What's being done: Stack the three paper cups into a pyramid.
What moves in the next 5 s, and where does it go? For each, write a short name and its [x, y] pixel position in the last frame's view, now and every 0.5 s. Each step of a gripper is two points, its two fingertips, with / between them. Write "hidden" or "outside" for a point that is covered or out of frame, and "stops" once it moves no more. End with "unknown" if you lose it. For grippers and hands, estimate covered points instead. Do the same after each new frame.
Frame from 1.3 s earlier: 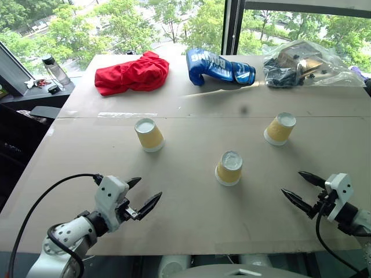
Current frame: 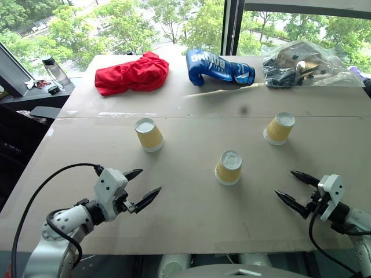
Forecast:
yellow paper cup: [228, 168] [228, 168] [227, 168] [220, 156] [210, 141] [209, 137] [207, 137] [206, 137] [206, 137] [204, 137] [202, 137]
yellow paper cup: [279, 129] [279, 129] [278, 128] [276, 127] [275, 126] [275, 126] [274, 126] [275, 124] [266, 126] [242, 134] [231, 137]
yellow paper cup: [150, 135] [150, 135] [148, 135] [146, 135] [145, 134] [145, 134] [143, 135] [143, 135] stops
left gripper: [143, 170]/[162, 187] [144, 160]/[155, 187] [146, 151]/[153, 186] [147, 145]/[155, 179] [148, 137]/[161, 166] [154, 130]/[169, 155] [171, 126]/[184, 151] [181, 122]/[192, 148] [177, 124]/[189, 149] [170, 131]/[182, 155] [168, 132]/[180, 157]
right gripper: [290, 171]/[274, 190] [255, 155]/[242, 178] [230, 147]/[220, 169] [220, 139]/[211, 156] [209, 125]/[199, 140] [216, 116]/[200, 135] [265, 115]/[243, 126] [293, 113]/[270, 117] [278, 112]/[260, 116] [249, 117]/[235, 127] [236, 120]/[223, 131]

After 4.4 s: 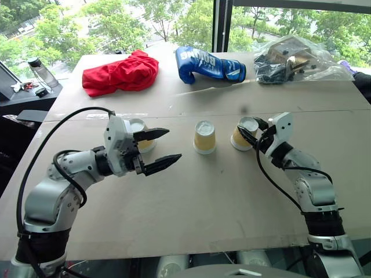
yellow paper cup: [245, 134] [234, 136] [225, 138] [228, 137] [231, 138] stops
yellow paper cup: [140, 136] [140, 136] [140, 136] [141, 136] [146, 133] [146, 133] [146, 133] [163, 121] [208, 96] [215, 106] [223, 116]
left gripper: [170, 131]/[182, 155] [169, 132]/[181, 157] [167, 132]/[180, 157] [157, 126]/[175, 147] [111, 125]/[143, 128] [119, 124]/[147, 126] [127, 123]/[151, 124] [151, 107]/[172, 113] [202, 75]/[221, 92] [211, 87]/[230, 107] [220, 100]/[238, 122]
right gripper: [252, 117]/[237, 126] [239, 119]/[225, 130] [230, 121]/[216, 134] [239, 120]/[223, 138] [260, 133]/[249, 156] [260, 132]/[250, 158] [261, 131]/[252, 159] [264, 130]/[254, 158] [271, 131]/[261, 159] [274, 133]/[262, 160] [277, 136]/[263, 161]

